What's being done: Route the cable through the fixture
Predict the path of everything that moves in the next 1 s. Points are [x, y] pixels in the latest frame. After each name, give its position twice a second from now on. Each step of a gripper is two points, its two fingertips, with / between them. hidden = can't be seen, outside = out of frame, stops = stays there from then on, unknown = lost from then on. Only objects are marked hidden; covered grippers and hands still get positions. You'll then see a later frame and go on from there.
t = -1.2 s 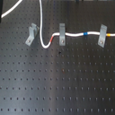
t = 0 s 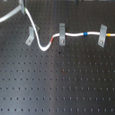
white cable with colored bands: [50, 42] [52, 46] [52, 42]
robot gripper: [24, 14]/[25, 13] [26, 24]/[28, 23] [25, 23]/[27, 21]

